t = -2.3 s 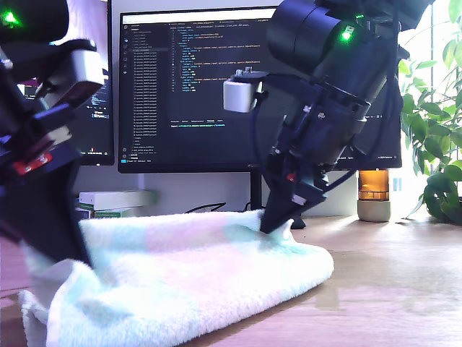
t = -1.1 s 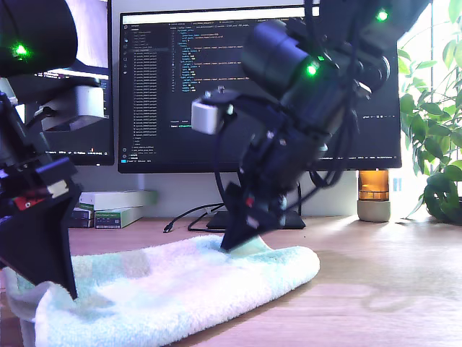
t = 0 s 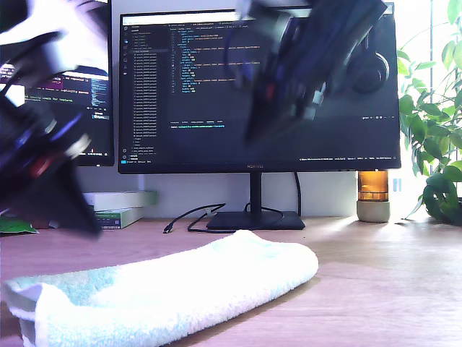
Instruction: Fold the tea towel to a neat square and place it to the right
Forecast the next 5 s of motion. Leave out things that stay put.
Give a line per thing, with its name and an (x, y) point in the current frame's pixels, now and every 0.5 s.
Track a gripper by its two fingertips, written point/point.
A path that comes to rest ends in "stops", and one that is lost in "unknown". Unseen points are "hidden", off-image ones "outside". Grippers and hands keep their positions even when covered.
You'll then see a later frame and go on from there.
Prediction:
left gripper: (100, 237)/(97, 231) (86, 280)/(90, 273) (67, 322)/(65, 319) (74, 325)/(71, 322) (92, 321)/(90, 317) (105, 320)/(103, 317) (156, 320)/(154, 317) (144, 279)/(147, 271) (130, 237)/(135, 226) (116, 203)/(121, 193) (117, 207)/(122, 198)
right gripper: (249, 144)/(245, 140) (276, 186)/(272, 179) (276, 215)/(270, 209) (254, 242)/(249, 238) (219, 260)/(215, 257) (209, 256)/(205, 253) (186, 252)/(180, 249) (197, 196)/(192, 192) (216, 151)/(211, 147) (243, 135)/(239, 130) (263, 170)/(258, 164)

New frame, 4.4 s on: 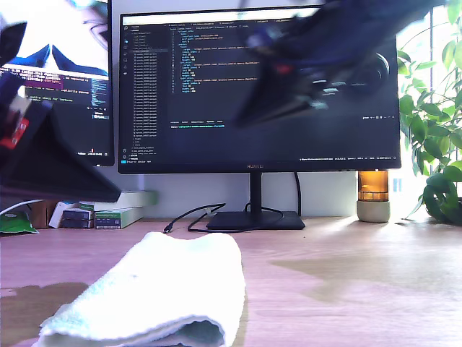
pastel tea towel: (162, 293) (162, 293) (162, 293) (162, 293) (162, 293) (162, 293) (162, 293) (159, 294) (148, 297) (136, 301) (130, 304)
left gripper: (116, 202)/(121, 192) (117, 207)/(121, 197) (117, 211)/(122, 202) (114, 220)/(119, 211) (112, 225)/(116, 215) (110, 228)/(115, 218) (107, 231)/(112, 221) (106, 233)/(111, 223) (108, 226)/(111, 218) (118, 229)/(119, 223) (136, 256)/(140, 249)
right gripper: (239, 128)/(235, 123) (259, 163)/(254, 157) (279, 198)/(274, 191) (274, 224)/(268, 217) (280, 274)/(272, 266) (291, 335)/(258, 297) (282, 346)/(234, 298) (251, 346)/(201, 296) (206, 346)/(173, 305) (186, 346)/(172, 325) (176, 346)/(159, 332)

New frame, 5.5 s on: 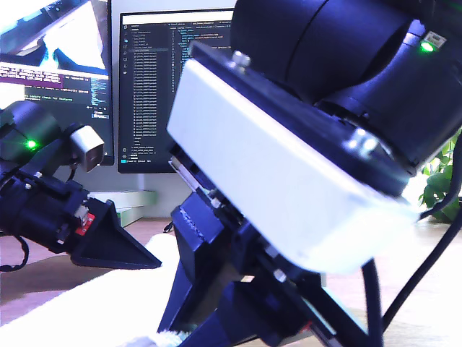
pastel tea towel: (130, 304) (127, 295) (123, 251) (150, 256) (199, 244) (205, 262) (213, 272) (213, 273) (210, 276) stops
left gripper: (159, 267)/(162, 263) (162, 268)/(165, 264) (167, 267)/(170, 264) (177, 268)/(179, 265) (175, 277)/(178, 273) (178, 285)/(180, 280) (179, 287)/(181, 283) (169, 291)/(171, 286) (140, 291)/(143, 286) (165, 248)/(168, 242) (183, 243)/(186, 238)
right gripper: (174, 346)/(157, 334) (161, 330)/(150, 316) (157, 242)/(147, 235) (196, 213)/(186, 204) (244, 201)/(237, 193) (239, 231)/(232, 223) (241, 263)/(235, 258) (240, 264)/(235, 258) (234, 263)/(230, 258) stops

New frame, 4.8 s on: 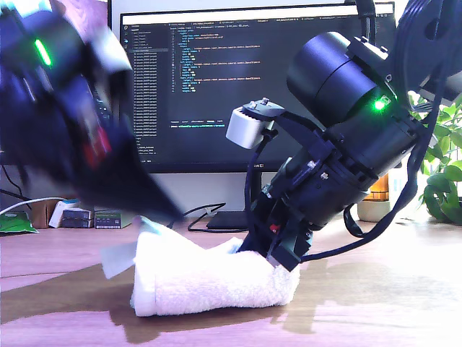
pastel tea towel: (210, 276) (211, 283) (214, 280) (214, 278) (214, 278) (214, 278) (214, 278) (256, 267) (326, 248) (404, 247) (443, 259)
left gripper: (180, 222)/(183, 216) (187, 274)/(189, 270) (188, 268)/(191, 265) (189, 268)/(191, 264) (185, 257)/(187, 254) (165, 218)/(168, 214) (145, 179)/(149, 174) (131, 170)/(136, 164) (122, 181)/(129, 173) (119, 183)/(126, 175) (132, 163)/(136, 156)
right gripper: (234, 263)/(230, 258) (234, 263)/(230, 258) (235, 261)/(228, 255) (248, 228)/(236, 218) (229, 219)/(222, 213) (217, 235)/(210, 229) (205, 251)/(198, 244) (244, 250)/(237, 245) (318, 239)/(311, 236) (396, 234)/(389, 232) (443, 224)/(441, 222)

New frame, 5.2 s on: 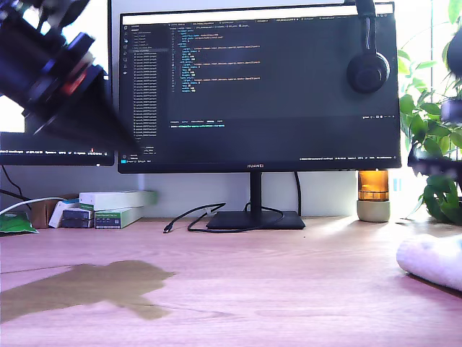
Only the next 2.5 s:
left gripper: (136, 155)/(140, 148) (89, 141)/(92, 132) (41, 166)/(42, 153) outside outside outside
right gripper: (461, 220)/(461, 218) (461, 189)/(461, 187) outside outside outside outside

